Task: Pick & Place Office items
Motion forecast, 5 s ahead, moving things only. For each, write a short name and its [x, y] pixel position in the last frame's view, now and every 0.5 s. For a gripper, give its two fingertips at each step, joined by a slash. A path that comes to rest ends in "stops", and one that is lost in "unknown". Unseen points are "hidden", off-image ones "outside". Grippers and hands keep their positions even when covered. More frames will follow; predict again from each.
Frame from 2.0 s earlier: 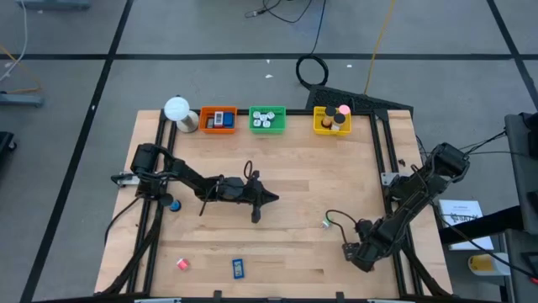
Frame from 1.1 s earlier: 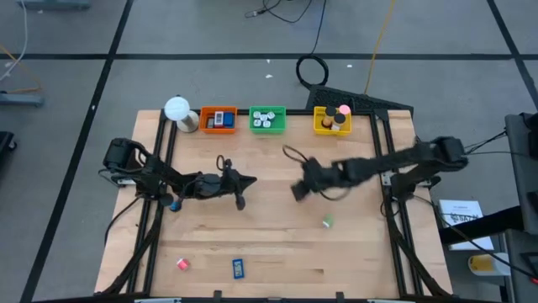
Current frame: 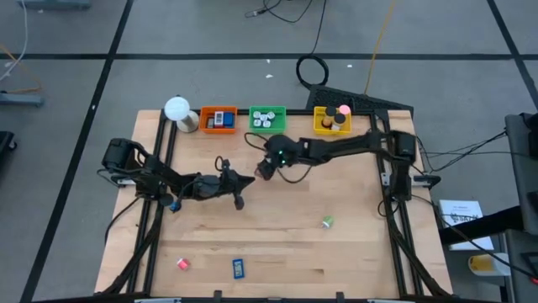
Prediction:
red eraser: [262, 173] [262, 173] [262, 173] [263, 174] [263, 175] [263, 175] hidden hidden [208, 121] [208, 121] hidden
robot's left gripper: [255, 179]/[256, 179] [262, 182]/[262, 183] [258, 177]/[258, 178] [257, 168]/[257, 178] [268, 168]/[265, 182] [262, 168]/[262, 174] [228, 125]/[233, 128] [210, 112]/[216, 114] [207, 112]/[215, 114] [208, 112]/[213, 114] [225, 115]/[225, 116]
robot's right gripper: [258, 164]/[265, 157] [291, 158]/[291, 158] [304, 158]/[304, 158] stops

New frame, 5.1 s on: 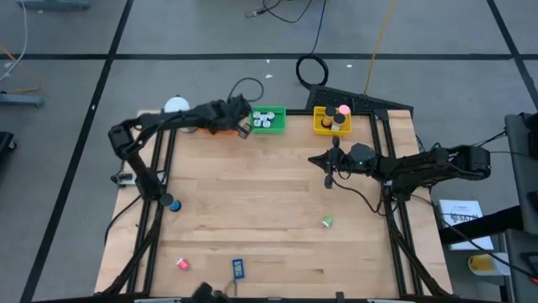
robot's left gripper: [233, 117]/[234, 117] [256, 156]/[256, 156] [257, 184]/[257, 185] [248, 209]/[248, 210] [218, 252]/[222, 257] [194, 278]/[206, 278] [177, 271]/[192, 272] [174, 270]/[189, 271] [186, 247]/[199, 249] [189, 252]/[203, 255] [188, 254]/[200, 257]
robot's right gripper: [308, 158]/[308, 158] [308, 159]/[308, 159] [308, 156]/[308, 156] [308, 153]/[308, 153] [307, 156]/[307, 156] [305, 177]/[305, 177] [306, 188]/[306, 188] [307, 192]/[307, 192] stops

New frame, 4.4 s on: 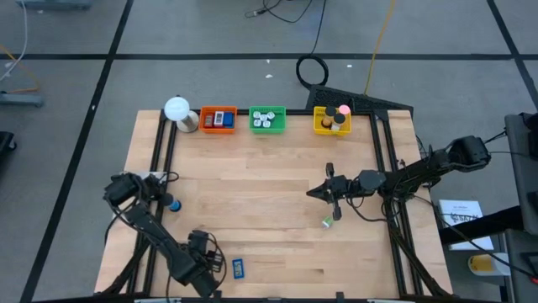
pink glue stick: hidden hidden hidden hidden hidden [259, 199] [275, 178] [286, 169] [288, 167] hidden hidden
robot's left gripper: [191, 249]/[204, 253] [187, 256]/[200, 258] [189, 249]/[203, 255] [195, 250]/[202, 253] [228, 225]/[233, 229] [258, 197]/[263, 202] [278, 174]/[281, 179] [287, 168]/[290, 174] [287, 164]/[290, 169] [287, 163]/[290, 170] [273, 158]/[279, 169]
robot's right gripper: [307, 193]/[307, 193] [307, 193]/[307, 193] [307, 193]/[307, 193] [307, 194]/[307, 194] [308, 197]/[308, 197] [308, 194]/[308, 194] [306, 170]/[306, 170] [298, 164]/[301, 161] [286, 168]/[293, 161] [283, 165]/[288, 162] [287, 162]/[291, 158]

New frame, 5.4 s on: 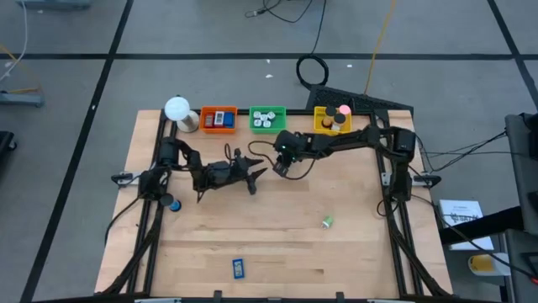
robot's left gripper: [265, 161]/[268, 168] [265, 162]/[266, 164] [261, 160]/[262, 161] stops
robot's right gripper: [278, 158]/[282, 153] [277, 158]/[282, 150] [281, 160]/[285, 150] [280, 157]/[283, 151] [280, 156]/[283, 151] [276, 128]/[280, 123] [273, 118]/[276, 113] stops

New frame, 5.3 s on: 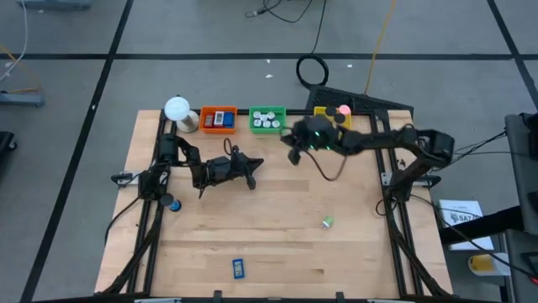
robot's left gripper: [264, 160]/[264, 161] [271, 162]/[271, 163] [243, 159]/[243, 160] [186, 179]/[189, 184] [174, 183]/[177, 200] [172, 188]/[173, 206] [169, 191]/[169, 208] [161, 192]/[161, 207] [164, 192]/[163, 204] [201, 171]/[200, 182] [236, 163]/[233, 173]
robot's right gripper: [280, 137]/[281, 137] [296, 148]/[296, 148] [297, 148]/[297, 148] [295, 144]/[295, 144] [295, 144]/[295, 144] [295, 144]/[295, 144] [295, 144]/[295, 144] [295, 144]/[295, 144] [295, 144]/[295, 144] [300, 141]/[300, 141] [305, 141]/[305, 141]

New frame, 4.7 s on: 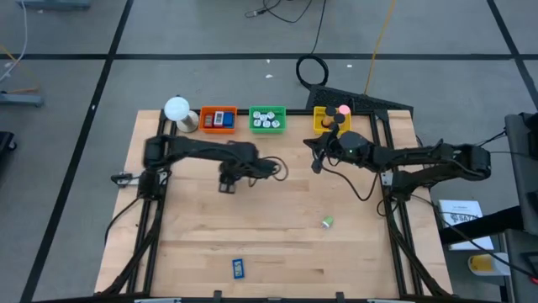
blue bottle with black cap: hidden hidden hidden hidden [248, 173] [249, 173] [267, 175] [280, 177] [293, 180] [293, 186] [292, 189]
robot's left gripper: [221, 163]/[219, 174] [236, 163]/[233, 173] [237, 163]/[233, 174] [226, 163]/[226, 173] [243, 181]/[246, 187] [249, 166]/[256, 176] [274, 169]/[277, 176] [304, 170]/[306, 177] [302, 173]/[303, 185] [270, 181]/[271, 189] [260, 178]/[261, 182]
robot's right gripper: [303, 140]/[303, 140] [305, 141]/[305, 141] [305, 140]/[305, 140] [305, 142]/[305, 142] [305, 142]/[305, 142] [305, 142]/[305, 142] [305, 141]/[305, 141] [305, 142]/[305, 142] [305, 142]/[305, 142] [305, 143]/[305, 143] [296, 171]/[297, 169]

